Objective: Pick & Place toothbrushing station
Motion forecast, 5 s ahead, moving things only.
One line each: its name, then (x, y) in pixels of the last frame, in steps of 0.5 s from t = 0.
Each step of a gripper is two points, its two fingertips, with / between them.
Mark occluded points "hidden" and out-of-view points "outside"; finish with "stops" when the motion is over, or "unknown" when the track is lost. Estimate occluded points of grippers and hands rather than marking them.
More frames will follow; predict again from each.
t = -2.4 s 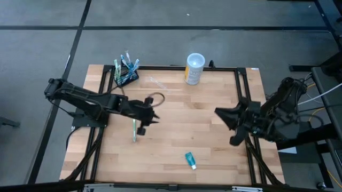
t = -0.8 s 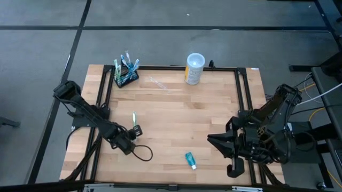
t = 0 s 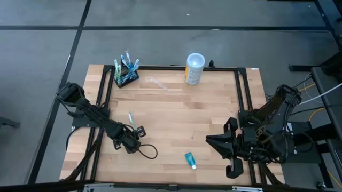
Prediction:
green and white toothbrush: (133, 127) (133, 127) (134, 127) (132, 118) hidden hidden hidden hidden hidden hidden (121, 79)
robot's left gripper: (137, 138)/(135, 140) (137, 137)/(134, 138) (139, 135)/(138, 135) (148, 130)/(148, 130) (145, 86)/(145, 86) (123, 58)/(123, 58) (115, 54)/(116, 54) (111, 52)/(111, 52) (115, 56)/(115, 56) (120, 64)/(120, 64) (122, 69)/(122, 69)
robot's right gripper: (206, 140)/(206, 137) (205, 140)/(206, 138) (205, 139)/(205, 137) (205, 139)/(205, 136) (205, 140)/(206, 137) (206, 141)/(206, 138) (208, 140)/(208, 138) (208, 137)/(209, 135) (209, 134)/(210, 132) (209, 134)/(209, 131) (209, 137)/(209, 135)

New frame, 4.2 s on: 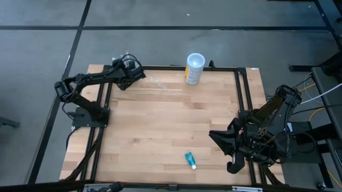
teal toothpaste tube: (191, 161) (191, 161) (191, 161) (191, 161) (191, 161) (191, 161) (191, 161) (191, 161) (191, 161) (190, 160) (185, 156)
robot's left gripper: (114, 60)/(114, 60) (126, 68)/(126, 68) (119, 70)/(120, 70) (120, 72)/(123, 71) (129, 75)/(133, 76) (149, 127)/(150, 130) (151, 152)/(151, 154) (172, 140)/(171, 144) (158, 130)/(158, 135) (143, 134)/(143, 139) (128, 143)/(128, 148)
robot's right gripper: (209, 134)/(210, 132) (209, 135)/(209, 133) (209, 137)/(209, 135) (208, 135)/(208, 133) (206, 135)/(206, 133) (214, 143)/(214, 140) (212, 166)/(211, 164) (215, 180)/(215, 178) (202, 177)/(202, 175) (195, 165)/(196, 164) (179, 148)/(180, 147)

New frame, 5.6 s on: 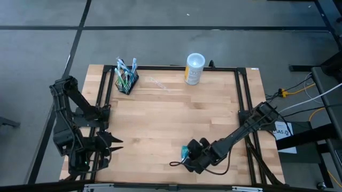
teal toothpaste tube: (185, 154) (177, 150) (174, 148) (174, 147) (173, 147) (173, 148) (167, 149) (156, 144) (142, 125) (137, 118) (139, 110)
robot's left gripper: (123, 142)/(123, 146) (122, 145)/(122, 149) (121, 145)/(121, 150) (121, 144)/(122, 149) (119, 147)/(119, 152) (119, 147)/(119, 152) (118, 148)/(117, 153) (118, 147)/(117, 152) (121, 132)/(122, 137) (128, 125)/(130, 130) (131, 117)/(135, 126)
robot's right gripper: (188, 155)/(189, 153) (180, 152)/(181, 150) (168, 136)/(169, 135) (174, 149)/(176, 147) (172, 144)/(176, 142) (171, 146)/(175, 144) (165, 147)/(167, 146) (160, 141)/(160, 141) (143, 120)/(143, 120) (138, 113)/(138, 113) (141, 105)/(141, 105)

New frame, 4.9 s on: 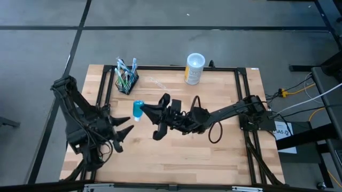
teal toothpaste tube: (138, 110) (145, 110) (152, 111) (164, 110) (170, 106) (170, 103) (168, 102) (166, 101) (159, 101) (152, 97) (147, 90)
robot's left gripper: (131, 118)/(134, 125) (132, 111)/(137, 118) (133, 109)/(137, 118) (134, 111)/(136, 123) (152, 104)/(152, 116) (157, 104)/(157, 116) (158, 103)/(157, 116) (159, 103)/(159, 111) (155, 101)/(155, 107) (137, 96)/(137, 102) (133, 93)/(134, 99)
robot's right gripper: (141, 105)/(141, 105) (147, 102)/(147, 101) (156, 103)/(155, 102) (173, 105)/(172, 103) (181, 103)/(180, 101) (176, 101)/(176, 99) (173, 99)/(172, 97) (173, 99)/(173, 96) (171, 100)/(171, 97) (160, 104)/(159, 101) (155, 105)/(154, 103)

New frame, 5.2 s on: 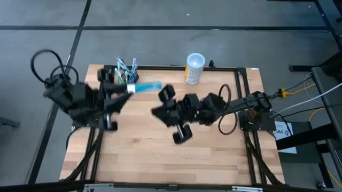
teal toothpaste tube: (145, 87) (133, 77) (144, 80) (155, 72) (140, 69) hidden hidden hidden hidden hidden hidden
robot's left gripper: (131, 87)/(132, 93) (123, 75)/(126, 79) (125, 69)/(128, 72) (166, 78)/(168, 81) (139, 55)/(142, 57) (124, 59)/(127, 60) (123, 67)/(126, 68) (120, 67)/(123, 68) (121, 69)/(124, 70) stops
robot's right gripper: (152, 110)/(151, 107) (147, 126)/(146, 123) (158, 155)/(158, 152) (187, 179)/(186, 175) (207, 188)/(206, 184) outside/(217, 191) outside/(220, 191) (220, 191)/(220, 187) (221, 191)/(220, 187) (222, 191)/(221, 187) outside/(228, 190)

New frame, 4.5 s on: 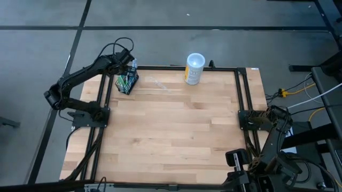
robot's left gripper: (121, 69)/(124, 69) (122, 70)/(125, 71) (123, 74)/(126, 75) (123, 73)/(125, 74) (121, 71)/(123, 73) (122, 71)/(124, 73) (122, 71)/(124, 73) (121, 71)/(123, 72) (125, 72)/(127, 74) (123, 72)/(125, 74) (119, 73)/(124, 77)
robot's right gripper: (222, 191)/(221, 187) outside/(228, 190) outside/(230, 190) (231, 189)/(230, 185) (232, 187)/(232, 183) (233, 183)/(232, 179) (233, 182)/(233, 178) stops

